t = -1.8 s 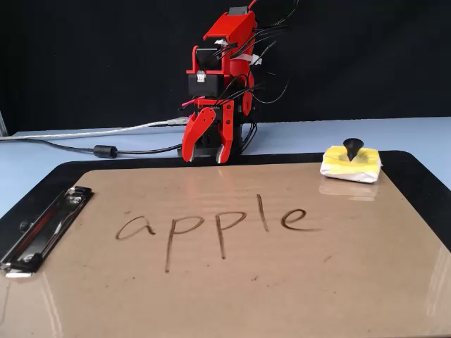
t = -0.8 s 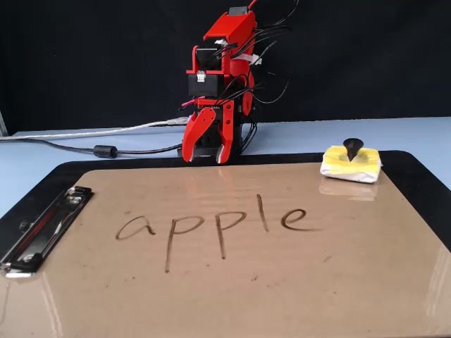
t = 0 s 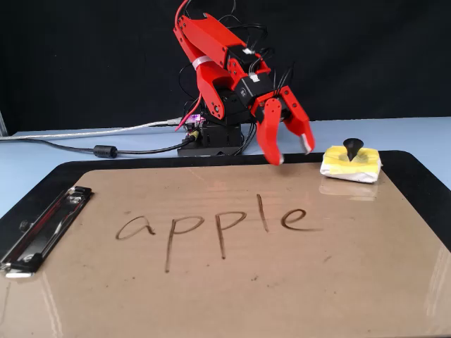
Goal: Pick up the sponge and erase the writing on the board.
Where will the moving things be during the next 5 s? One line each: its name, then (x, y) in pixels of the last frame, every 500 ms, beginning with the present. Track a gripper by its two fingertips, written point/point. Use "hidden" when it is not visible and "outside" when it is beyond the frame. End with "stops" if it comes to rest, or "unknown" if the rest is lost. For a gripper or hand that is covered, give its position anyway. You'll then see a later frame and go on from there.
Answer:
yellow and white sponge with black knob: (351, 163) (351, 163) (351, 163) (351, 163) (351, 163) (352, 164) (340, 168) (325, 173) (289, 179) (237, 187) (186, 195)
red robot gripper: (279, 164)/(309, 152) (331, 146)/(356, 130) (375, 144)/(392, 127) (367, 156)/(381, 141) (354, 163)/(368, 150) (365, 165)/(375, 155) (355, 169)/(364, 161) (339, 174)/(347, 168) (295, 181)/(303, 177) (233, 189)/(243, 188) (171, 196)/(182, 199)

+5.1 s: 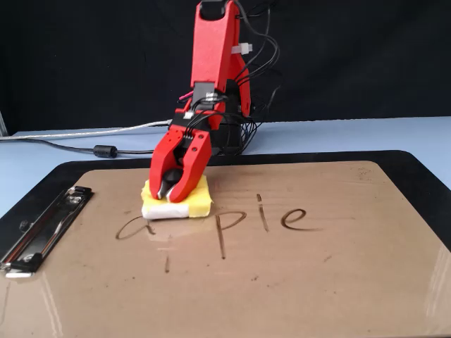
yellow and white sponge with black knob: (176, 196) (167, 196) (158, 196) (113, 238) (125, 232) (111, 215) (145, 206) (165, 213) (191, 201) (185, 244) (187, 269)
red robot gripper: (159, 198)/(170, 201) (149, 197)/(160, 200) (140, 196)/(151, 200) (87, 237)/(99, 243) (101, 231)/(113, 234) (86, 214)/(97, 219) (124, 205)/(135, 209) (147, 211)/(158, 214) (176, 202)/(187, 204) (168, 242)/(182, 244) (168, 270)/(184, 273)

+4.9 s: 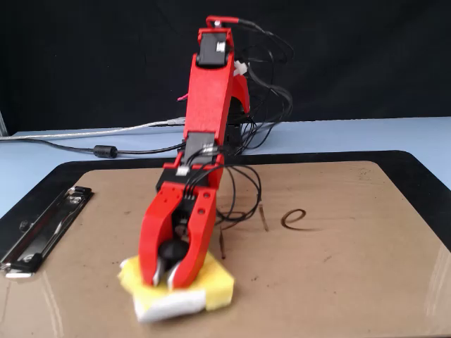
yellow and white sponge with black knob: (176, 283) (228, 215) (238, 184) (247, 177) (249, 185) (251, 192) (244, 188) (231, 177) (222, 230) (227, 212) (218, 231)
red robot gripper: (155, 284)/(172, 287) (218, 217)/(232, 217) (233, 190)/(245, 190) (242, 181)/(254, 180) (245, 189)/(258, 187) (248, 196)/(261, 194) (240, 192)/(253, 191) (225, 181)/(237, 182) (216, 237)/(231, 238) (222, 216)/(236, 217) (207, 235)/(222, 235)

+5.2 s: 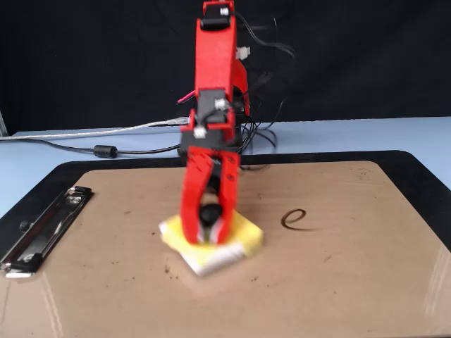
yellow and white sponge with black knob: (211, 239) (157, 236) (197, 242) (234, 235) (287, 207) (305, 227) (322, 224) (285, 179) (290, 191) (266, 180) (226, 186)
red robot gripper: (199, 242)/(214, 243) (138, 239)/(152, 244) (184, 244)/(200, 246) (224, 240)/(238, 241) (289, 210)/(303, 208) (310, 231)/(324, 228) (333, 229)/(345, 224) (295, 182)/(307, 177) (301, 193)/(313, 189) (271, 183)/(283, 180) (224, 189)/(236, 190)

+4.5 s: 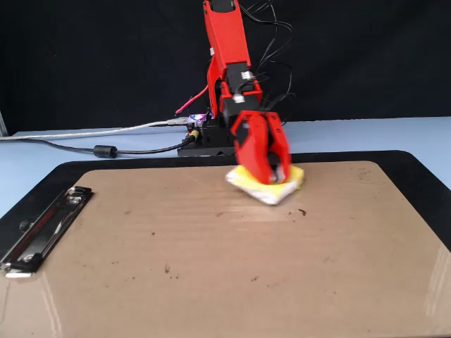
yellow and white sponge with black knob: (266, 180) (226, 186) (186, 192) (193, 194) (213, 196) (278, 202) (326, 174) (336, 171) (345, 169) stops
red robot gripper: (271, 183)/(283, 180) (224, 189)/(236, 190) (177, 195)/(190, 199) (192, 196)/(205, 199) (222, 196)/(236, 196) (283, 204)/(296, 201) (335, 178)/(346, 173) (348, 176)/(358, 169) (360, 174)/(371, 165) (320, 156)/(347, 142) (244, 161)/(277, 157)

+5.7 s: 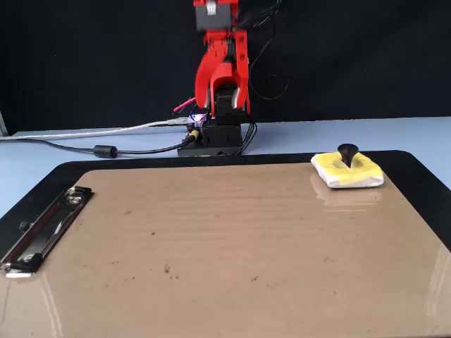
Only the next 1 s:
red robot gripper: (204, 107)/(235, 108) (211, 158)/(237, 156) (211, 158)/(237, 156)

